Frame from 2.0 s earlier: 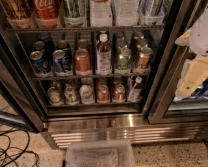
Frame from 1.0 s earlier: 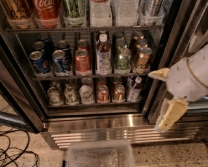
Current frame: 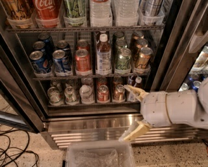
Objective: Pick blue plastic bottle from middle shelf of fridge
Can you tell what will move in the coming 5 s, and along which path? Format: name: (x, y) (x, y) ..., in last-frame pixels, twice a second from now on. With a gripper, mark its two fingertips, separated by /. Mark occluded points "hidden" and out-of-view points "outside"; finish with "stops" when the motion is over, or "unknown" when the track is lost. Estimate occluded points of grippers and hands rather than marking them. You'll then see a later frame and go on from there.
robot gripper with yellow fingers: (125, 86)/(120, 141) (118, 83)/(106, 137) (117, 83)/(102, 136) (124, 84)/(101, 131) (138, 90)/(106, 126) (138, 90)/(103, 125) (120, 84)/(84, 120) (97, 75)/(60, 113) (86, 72)/(53, 99) (99, 72)/(63, 89) (108, 71)/(75, 83)

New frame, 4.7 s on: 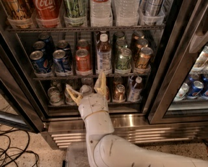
robot gripper with yellow fingers: (103, 72)/(67, 85) (110, 71)/(79, 81) (115, 69)/(86, 79) (118, 68)/(84, 82) (121, 68)/(80, 86) (118, 68)/(80, 85) (109, 68)/(85, 78) (110, 66)/(85, 77) (111, 65)/(85, 77) (111, 65)/(84, 77) (111, 65)/(83, 78)

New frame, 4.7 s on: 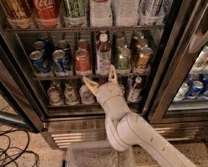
robot gripper with yellow fingers: (112, 65)/(84, 77) (111, 65)/(83, 78) (112, 64)/(84, 77) (112, 64)/(86, 76) (113, 62)/(87, 73) (114, 61)/(88, 71) (115, 60)/(89, 68) (116, 57)/(90, 65) (115, 56)/(92, 63) (113, 55)/(94, 61) (112, 55)/(95, 60)

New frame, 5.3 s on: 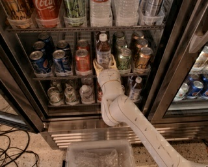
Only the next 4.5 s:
tea bottle with blue label and white cap: (104, 54) (102, 60) (100, 65) (99, 65) (93, 75) (86, 90) (95, 97) (128, 102) (140, 105) (114, 104)
tea bottle with blue label and white cap: (102, 44) (102, 44) (103, 46) (103, 47) (103, 50) (104, 54) stops
robot gripper with yellow fingers: (112, 55)/(95, 60) (111, 56)/(93, 62) (109, 59)/(92, 67) (108, 58)/(90, 67) (101, 66)/(84, 79) (91, 77)/(75, 96) (100, 84)/(84, 107) (133, 93)/(115, 110) (145, 98)/(127, 115) (121, 94)/(105, 121)

